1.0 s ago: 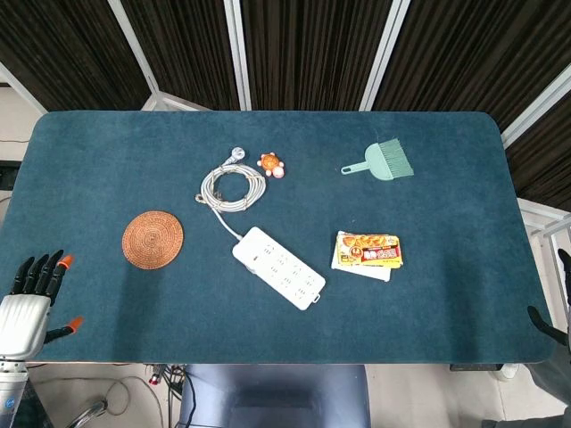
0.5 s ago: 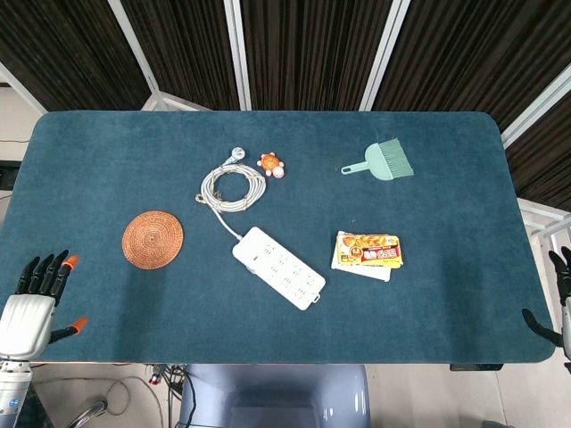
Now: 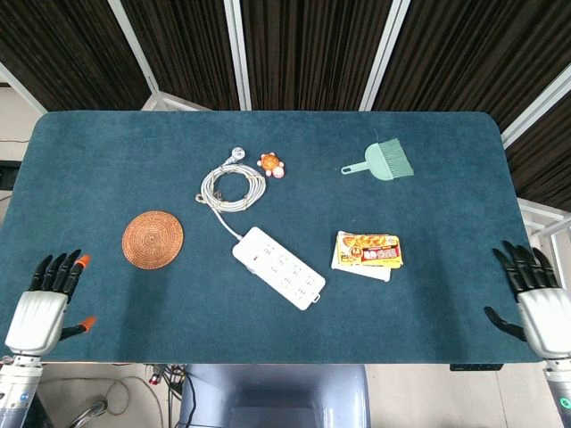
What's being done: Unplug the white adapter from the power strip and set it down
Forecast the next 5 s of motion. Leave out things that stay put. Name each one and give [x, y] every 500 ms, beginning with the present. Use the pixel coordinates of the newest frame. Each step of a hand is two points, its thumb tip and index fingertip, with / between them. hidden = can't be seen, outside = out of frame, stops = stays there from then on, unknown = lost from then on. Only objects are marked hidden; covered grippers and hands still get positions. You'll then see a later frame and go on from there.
left robot hand: [94, 318]/[87, 256] [149, 299]/[155, 238] [209, 285]/[230, 225] [230, 276]/[257, 219] [243, 275]/[271, 221] [250, 278]/[280, 227] [257, 280]/[287, 234] [256, 278]/[283, 238] [252, 276]/[275, 241] [254, 273]/[272, 245] [256, 271]/[274, 245]
right robot hand: [485, 308]/[493, 249] [415, 314]/[396, 266] [347, 326]/[317, 295] [328, 318]/[300, 290] [319, 317]/[291, 292] stops

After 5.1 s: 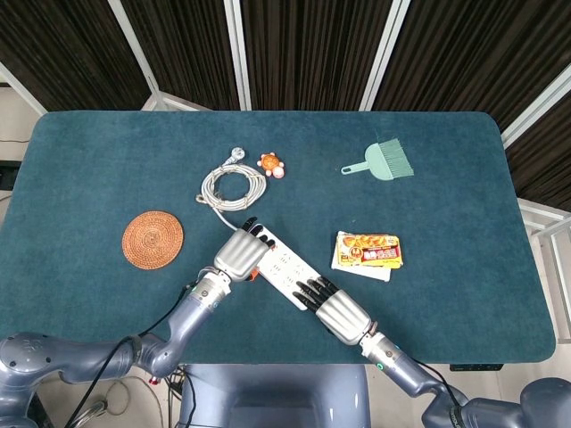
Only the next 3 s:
white adapter: hidden hidden [257, 255] [246, 244] [213, 249] [188, 255] [183, 256]
left robot hand: [257, 270]/[274, 245] [258, 269]/[275, 245] [259, 265]/[277, 239] [245, 255]/[262, 227] [213, 263]/[225, 233] [180, 268]/[191, 217] [130, 293]/[126, 233]
right robot hand: [321, 318]/[293, 292] [319, 320]/[291, 294] [317, 323]/[289, 296] [324, 319]/[295, 292] [363, 288]/[336, 247] [419, 270]/[411, 220] [487, 286]/[507, 230]

